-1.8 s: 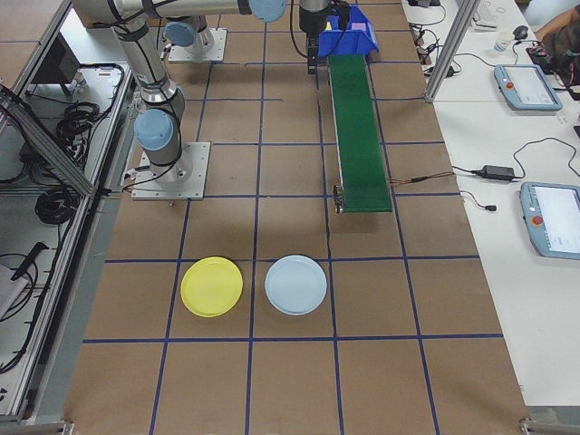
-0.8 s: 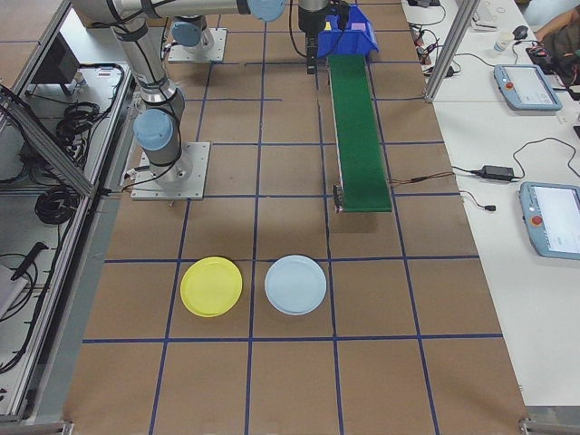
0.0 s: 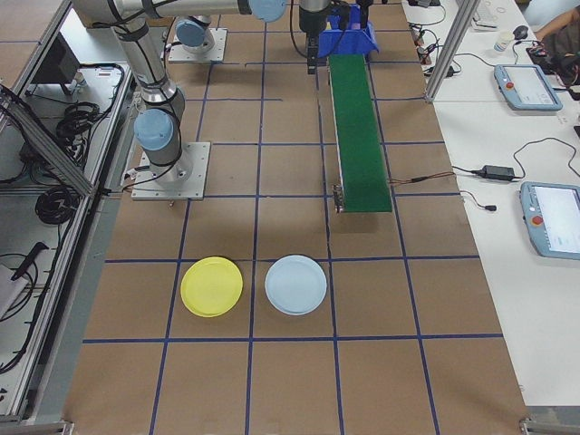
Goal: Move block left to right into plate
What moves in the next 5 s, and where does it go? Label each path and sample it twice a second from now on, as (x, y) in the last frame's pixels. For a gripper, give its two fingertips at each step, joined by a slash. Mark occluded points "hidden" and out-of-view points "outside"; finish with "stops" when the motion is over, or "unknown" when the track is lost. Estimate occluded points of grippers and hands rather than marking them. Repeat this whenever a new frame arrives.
purple block: (358, 27) (358, 27) (358, 27) (357, 27) (355, 35) (349, 58) (348, 69) (349, 74) (350, 80) (351, 85) (351, 89)
right gripper: (363, 28)/(363, 23) (364, 29)/(363, 23) (364, 30)/(363, 24) (362, 32)/(361, 24) (358, 40)/(357, 32) (351, 58)/(351, 50) outside outside outside (329, 29)/(329, 24) outside

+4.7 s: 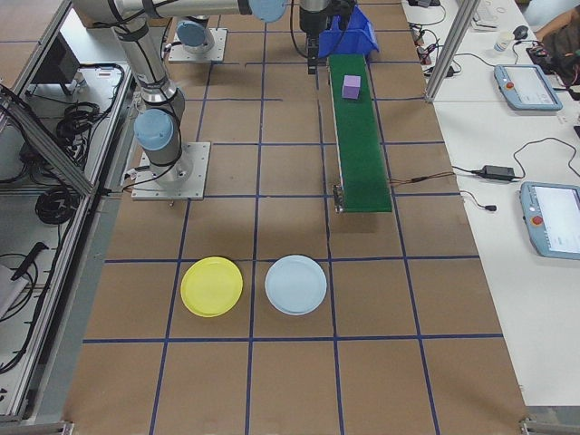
purple block: (351, 87) (352, 91) hidden hidden hidden hidden (356, 121) (357, 128) (358, 135) (359, 142) (359, 149)
yellow block: hidden hidden hidden hidden hidden hidden (351, 69) (352, 75) (353, 80) (354, 87) (355, 93)
left gripper: (312, 73)/(312, 68) (312, 73)/(312, 68) (329, 99)/(330, 92) (348, 128)/(350, 119) (360, 144)/(361, 134) (369, 154)/(368, 143) (373, 160)/(372, 148) (371, 161)/(370, 148) (368, 161)/(369, 148) (367, 163)/(368, 149) (365, 166)/(367, 151)

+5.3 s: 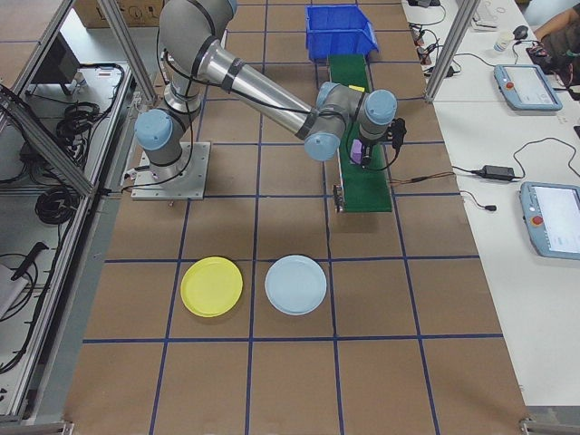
purple block: (360, 152) (355, 172) (350, 191) (337, 216) (315, 245) (294, 274) (298, 283) stops
yellow block: (355, 96) hidden hidden hidden hidden (360, 131) (361, 136) hidden hidden (364, 158) (365, 166)
left gripper: (364, 167)/(366, 151) (360, 183)/(362, 170) (356, 200)/(358, 188) (342, 224)/(344, 212) (320, 255)/(321, 243) (298, 286)/(297, 274) (301, 295)/(298, 279) (332, 244)/(334, 230) (360, 197)/(365, 184) (365, 181)/(371, 168) (363, 183)/(370, 169)

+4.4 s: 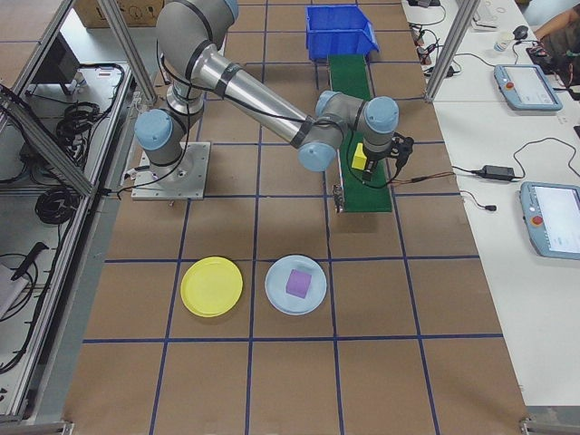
yellow block: (363, 157) (365, 165) (358, 176) (337, 192) (314, 209) (272, 234) (230, 259) (203, 276) stops
left gripper: (365, 180)/(372, 168) (364, 183)/(370, 169) (356, 189)/(362, 175) (338, 205)/(342, 191) (317, 221)/(320, 209) (274, 245)/(279, 232) (232, 269)/(238, 256) (211, 278)/(219, 266) (233, 260)/(240, 248) (254, 242)/(261, 230) (274, 195)/(279, 185)

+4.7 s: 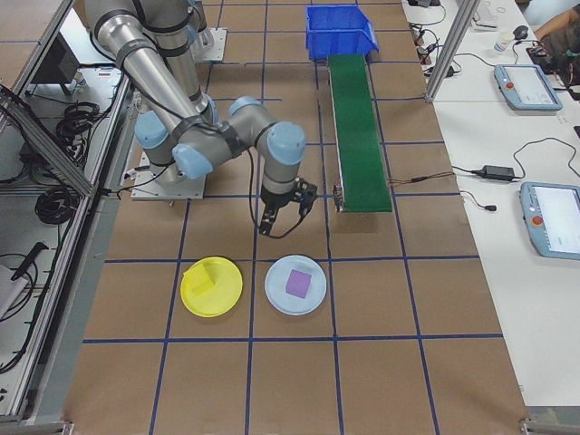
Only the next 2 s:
left gripper: (263, 234)/(270, 222) (282, 167)/(286, 158) (301, 101)/(303, 94) (311, 68)/(312, 63) (312, 68)/(313, 63)

